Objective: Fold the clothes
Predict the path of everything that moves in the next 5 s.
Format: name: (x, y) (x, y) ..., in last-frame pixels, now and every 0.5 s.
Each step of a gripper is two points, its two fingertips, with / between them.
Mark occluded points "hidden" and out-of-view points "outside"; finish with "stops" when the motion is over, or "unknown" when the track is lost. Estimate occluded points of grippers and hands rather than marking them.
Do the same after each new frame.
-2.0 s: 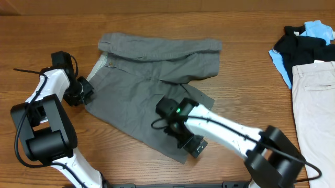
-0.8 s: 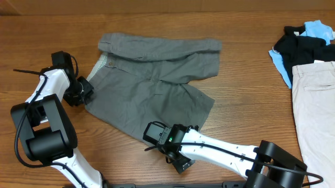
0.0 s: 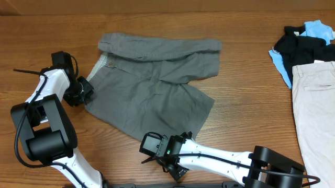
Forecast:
grey shorts: (155, 89) (155, 89) (155, 89) (157, 90) (159, 90) (160, 92) (159, 99) (162, 120) stops
robot's left gripper: (82, 102)/(89, 96) (82, 102)/(89, 96) (82, 102)/(89, 96) (85, 100)/(85, 100) (90, 114)/(90, 114) (80, 110)/(80, 110) (76, 116)/(78, 114) (64, 121)/(79, 106) (80, 117)/(92, 107) (85, 113)/(97, 104) (86, 110)/(97, 102)
robot's right gripper: (161, 149)/(177, 169) (172, 140)/(187, 161) (169, 144)/(184, 164) (180, 155)/(180, 156) (207, 145)/(207, 146) (224, 132)/(224, 132) (233, 121)/(234, 124) (233, 104)/(250, 129) (201, 81)/(223, 99) (207, 49)/(224, 64) (197, 51)/(210, 64)

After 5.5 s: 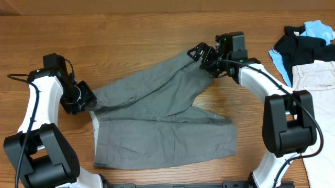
grey shorts: (162, 120) (162, 120) (162, 120) (162, 120) (162, 114) (161, 91) (160, 62) (181, 69) stops
robot's left gripper: (86, 109)/(96, 101) (86, 109)/(96, 101) (86, 109)/(96, 100) (87, 107)/(96, 100) (89, 90)/(89, 90) (86, 56)/(86, 56) (84, 29)/(84, 29) (72, 38)/(78, 34) (74, 60)/(87, 50) (93, 80)/(104, 74) (100, 76)/(110, 72)
robot's right gripper: (187, 54)/(201, 64) (186, 54)/(200, 63) (181, 54)/(195, 62) (185, 55)/(193, 60) (195, 50)/(196, 50) (207, 26)/(207, 26) (220, 6)/(220, 6) (227, 8)/(232, 12) (219, 26)/(240, 39) (227, 52)/(251, 67) (225, 66)/(246, 76)

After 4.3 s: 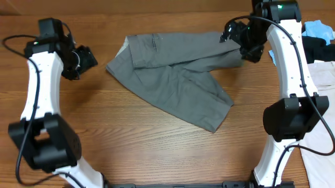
robot's left gripper: (84, 72)/(97, 64) (97, 78)/(111, 71) (109, 74)/(109, 74) (121, 71)/(121, 71) (121, 71)/(121, 70) (120, 71)/(122, 70) (120, 71)/(122, 70) (120, 71)/(122, 70) (120, 74)/(123, 73) stops
robot's right gripper: (221, 43)/(242, 58) (220, 57)/(246, 69) (237, 84)/(237, 84) (233, 101)/(233, 101) (226, 103)/(226, 103) (227, 103)/(227, 103) (253, 91)/(253, 91) (252, 80)/(252, 80) (214, 106)/(214, 106) (214, 123)/(214, 123) (207, 129)/(207, 129)

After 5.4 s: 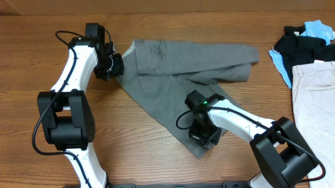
grey shorts: (188, 87) (191, 94) stops
robot's left gripper: (119, 74)/(122, 73) (124, 67)/(125, 67) (128, 68)/(136, 67) (130, 75)/(145, 71) (137, 79)/(151, 75) (144, 81)/(152, 78) (148, 79)/(148, 79) stops
robot's right gripper: (201, 144)/(201, 144) (207, 150)/(207, 150) (203, 117)/(226, 130) (234, 76)/(252, 94) (248, 71)/(264, 90) (251, 71)/(267, 91) (244, 67)/(262, 82) (258, 51)/(274, 65) (253, 56)/(266, 70) (254, 58)/(260, 66) (256, 61)/(258, 64)

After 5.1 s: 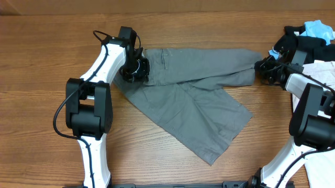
grey shorts: (191, 94) (193, 94) (198, 95) (193, 98) (189, 101) (185, 104) (184, 106) stops
robot's left gripper: (147, 79)/(147, 79) (146, 70)/(146, 70) (144, 60)/(144, 60) (130, 56)/(130, 56) (124, 52)/(125, 52) (121, 50)/(123, 50) (115, 52)/(118, 52) (110, 54)/(116, 52) (108, 56)/(119, 53) stops
robot's right gripper: (256, 64)/(257, 64) (263, 59)/(263, 59) (280, 52)/(280, 52) (270, 70)/(270, 70) (245, 97)/(245, 97) (220, 120)/(220, 120) (217, 138)/(217, 138) (191, 142)/(217, 152) (220, 121)/(244, 137) (234, 122)/(254, 138) (226, 125)/(241, 136)

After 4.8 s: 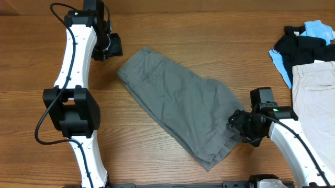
grey shorts: (184, 108) (184, 108) (184, 108) (184, 108) (184, 108) (184, 108) (184, 108) (186, 108) (188, 108) (190, 109) (193, 111)
robot's right gripper: (228, 125)/(244, 137) (227, 127)/(235, 133) (224, 127)/(240, 140) (226, 124)/(236, 133) (232, 127)/(232, 127) (228, 114)/(247, 131) (235, 110)/(253, 127) (236, 111)/(246, 121) (242, 118)/(242, 118) (261, 116)/(261, 116) (254, 115)/(274, 137)

